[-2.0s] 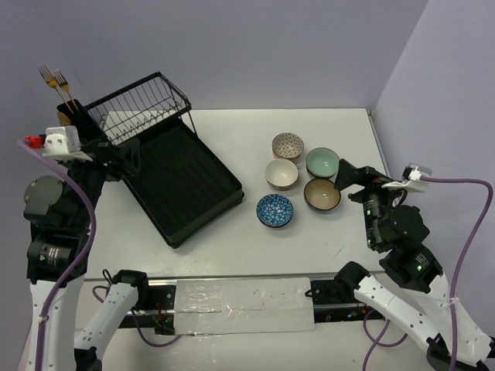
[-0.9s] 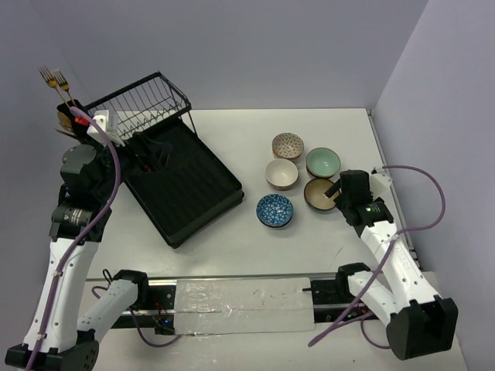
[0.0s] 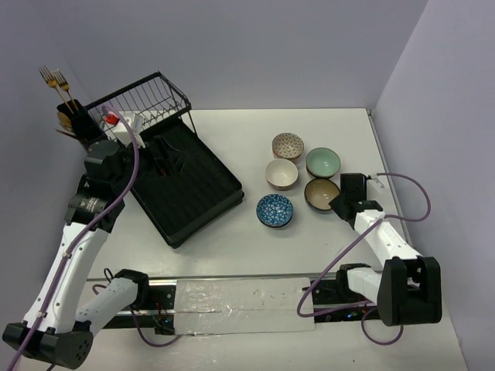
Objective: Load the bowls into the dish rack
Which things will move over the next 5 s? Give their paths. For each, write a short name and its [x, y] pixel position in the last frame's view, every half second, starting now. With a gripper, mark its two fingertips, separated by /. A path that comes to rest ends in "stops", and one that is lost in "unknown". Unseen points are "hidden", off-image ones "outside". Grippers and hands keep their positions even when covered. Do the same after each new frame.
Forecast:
blue floral bowl with tan interior: [322, 195] [319, 189] [289, 172] [281, 172] [278, 173] [267, 168] [222, 136] [152, 77] [140, 87] [150, 100] [157, 102]
robot's left gripper: [163, 155]/[187, 154] [206, 163]/[231, 165] [245, 160]/[273, 164] [247, 164]/[267, 165] [257, 166]/[262, 166] [252, 167]/[253, 167] [203, 120]/[204, 121] [136, 70]/[137, 71] [131, 74]/[132, 75] [144, 89]/[145, 90] [153, 96]/[155, 99]
robot's right gripper: [335, 205]/[339, 209] [335, 197]/[335, 198] [303, 175]/[304, 176] [300, 175]/[302, 175] [298, 176]/[299, 176] [281, 167]/[299, 172] [290, 160]/[316, 167] [297, 165]/[324, 171] stops

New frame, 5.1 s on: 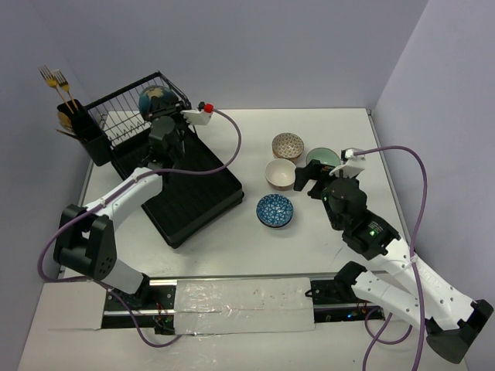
robot's left gripper: [155, 97]/[157, 100] [160, 102]/[171, 115] [168, 99]/[188, 117] [179, 89]/[213, 97] [195, 147]/[223, 151] [191, 155]/[219, 158] stops
robot's right gripper: [298, 168]/[324, 173] [298, 168]/[324, 173] [296, 168]/[323, 174] [301, 171]/[327, 178] [312, 178]/[334, 191] [319, 178]/[337, 192] [331, 160]/[343, 173] [332, 165]/[339, 172] [333, 167]/[338, 173] [335, 167]/[336, 168] [337, 165]/[338, 166]

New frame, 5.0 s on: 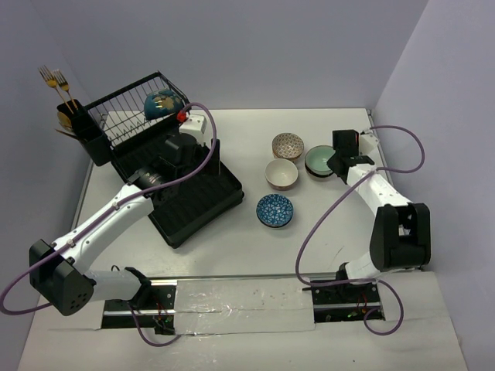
pale green bowl: [321, 160] [311, 150] [276, 164] [262, 172] [259, 175] [258, 177] [248, 176] [217, 172] [187, 167] [164, 175] [161, 177]
robot's left gripper: [190, 156]/[218, 159] [201, 163]/[227, 174] [233, 171]/[248, 199] [254, 183]/[257, 207] [256, 194]/[257, 206] [257, 196]/[258, 200] [252, 200]/[253, 202] [237, 200]/[238, 202] [194, 169]/[195, 170] [167, 172]/[168, 171] [162, 171]/[163, 170]
robot's right gripper: [337, 165]/[338, 166] [327, 155]/[328, 156] [289, 160]/[291, 160] [279, 168]/[280, 168] [275, 169]/[277, 168] [274, 169]/[275, 169] [267, 167]/[275, 166] [257, 161]/[280, 158] [261, 166]/[286, 162] [264, 172]/[289, 168] [265, 174]/[289, 169]

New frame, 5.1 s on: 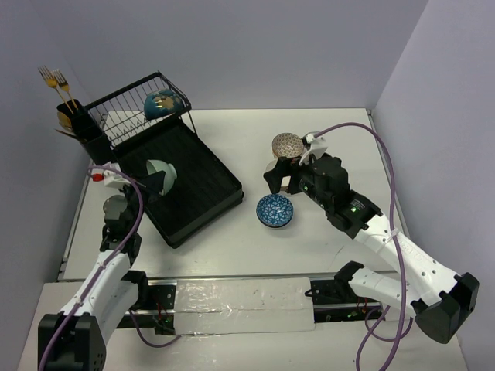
pale green bowl: [161, 177] [158, 182] [156, 180] [157, 179] [156, 181] stops
robot's left gripper: [162, 172]/[163, 171] [158, 177]/[159, 176] [152, 175]/[153, 175] [158, 174]/[159, 173] [155, 175]/[155, 174] [144, 181]/[147, 178] [144, 189]/[148, 181] [136, 185]/[147, 169] [147, 161]/[170, 153] [154, 162]/[179, 160] [154, 162]/[180, 160]
robot's right gripper: [265, 174]/[289, 169] [265, 175]/[289, 170] [264, 175]/[288, 169] [263, 175]/[287, 169] [263, 175]/[287, 169] [263, 175]/[287, 170] [264, 175]/[288, 169] [284, 164]/[309, 169] [331, 163]/[349, 181] [327, 168]/[340, 183] [328, 168]/[336, 178]

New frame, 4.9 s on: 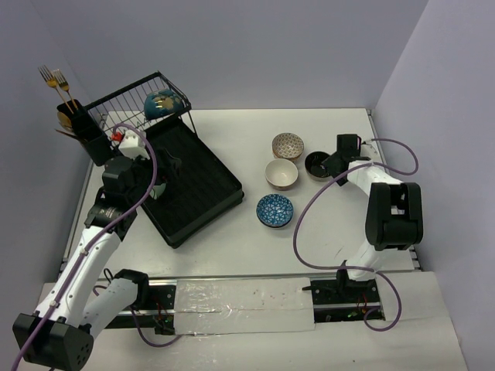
black bowl with beige exterior: [319, 166] [318, 168] [301, 158] [262, 168] [253, 180] [252, 182] [251, 184] [251, 186] [237, 192] [202, 170] [179, 163]
robot's left gripper: [153, 162]/[179, 160] [162, 164]/[187, 164] [196, 170]/[218, 185] [231, 175]/[243, 202] [248, 190]/[250, 212] [249, 199]/[249, 209] [248, 201]/[248, 206] [248, 204]/[248, 207] [239, 211]/[239, 213] [212, 170]/[214, 171] [189, 161]/[191, 160]
robot's right gripper: [328, 167]/[337, 178] [333, 176]/[333, 176] [315, 165]/[315, 165] [279, 165]/[279, 165] [270, 174]/[270, 174] [269, 175]/[269, 175] [265, 177]/[265, 177] [263, 178]/[266, 177] [252, 175]/[276, 165] [279, 154]/[308, 154] [276, 159]/[303, 159]

